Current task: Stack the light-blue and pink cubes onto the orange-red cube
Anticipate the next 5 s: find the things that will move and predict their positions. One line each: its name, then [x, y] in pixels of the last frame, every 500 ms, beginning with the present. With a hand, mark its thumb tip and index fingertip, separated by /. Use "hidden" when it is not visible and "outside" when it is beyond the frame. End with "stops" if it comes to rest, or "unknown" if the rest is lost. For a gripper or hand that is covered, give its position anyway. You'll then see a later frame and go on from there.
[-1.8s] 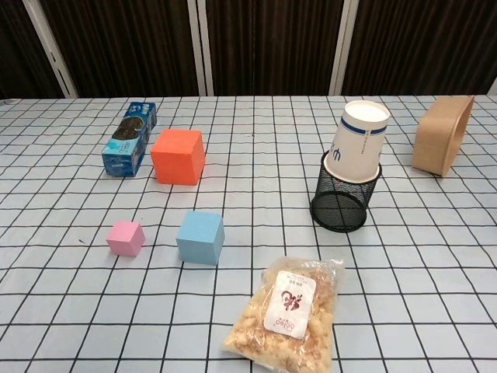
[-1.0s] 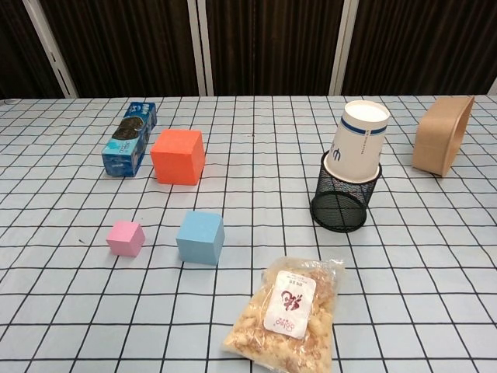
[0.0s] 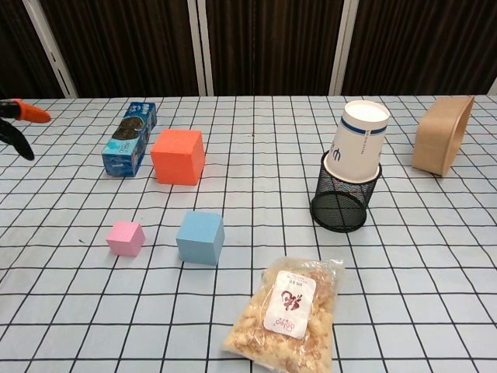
light-blue cube: [200, 238] [200, 238] [200, 238] [200, 238] [200, 238] [200, 238] [201, 238] [202, 237] [190, 196] [160, 133] [142, 105]
robot hand with orange fingertips: [0, 183]/[50, 118] [71, 220]/[115, 152] [129, 240]/[166, 175] [162, 242]/[189, 185] [174, 248]/[198, 195] [183, 252]/[202, 205] [188, 251]/[204, 212] [190, 248]/[205, 216] [177, 207]/[190, 175] [148, 142]/[159, 112] [132, 111]/[138, 85]

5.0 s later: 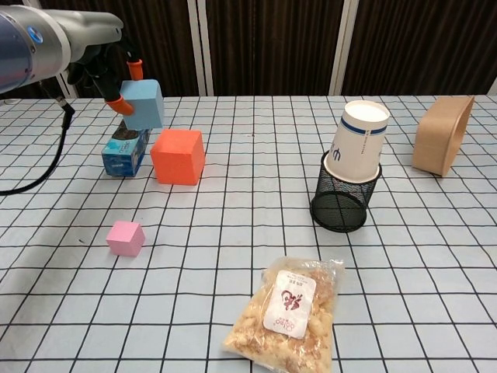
light-blue cube: [142, 105] [150, 103] [159, 112] [168, 119] [171, 124] [171, 127] stops
robot hand with orange fingertips: [132, 111]/[138, 85] [141, 110]/[148, 85] [150, 117]/[157, 94] [158, 124]/[166, 101] [161, 129]/[169, 106] [161, 132]/[169, 109] [161, 133]/[169, 110] [160, 132]/[168, 109] [160, 132]/[169, 107] [161, 132]/[172, 103] [160, 131]/[173, 100]

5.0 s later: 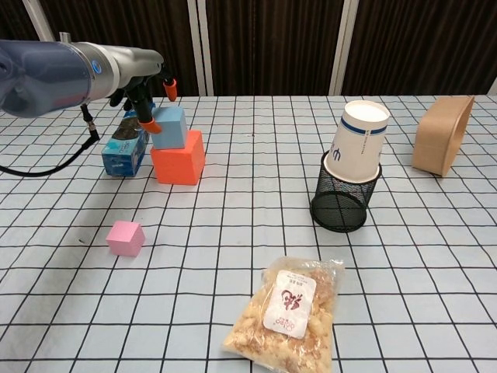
robot hand with orange fingertips: [160, 131]/[172, 100] [159, 131]/[172, 100] [158, 127]/[174, 93] [113, 124]/[137, 85] [58, 172]/[91, 129] [70, 243]/[101, 202] [94, 253]/[121, 215] [108, 252]/[131, 219] [114, 251]/[133, 223] stops

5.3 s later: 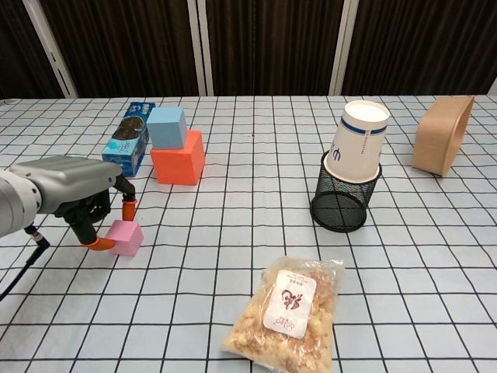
pink cube: [124, 238] [121, 217] [144, 140] [155, 87] [151, 90] [156, 88] [157, 92] [159, 100] stops
robot hand with orange fingertips: [115, 244]/[128, 224] [111, 223]/[124, 203] [135, 147]/[143, 125] [149, 92]/[151, 73] [147, 93]/[148, 77] [151, 90]/[154, 76] [151, 94]/[155, 80] [153, 102]/[157, 88] [154, 106]/[157, 92] [154, 105]/[157, 92] [152, 102]/[155, 89]

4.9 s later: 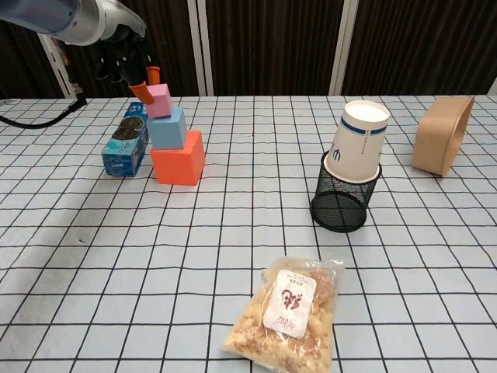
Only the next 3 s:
robot hand with orange fingertips: [151, 102]/[155, 89] [153, 105]/[156, 91] [154, 106]/[158, 92] [146, 89]/[152, 75] [125, 56]/[136, 40] [42, 84]/[80, 39] outside

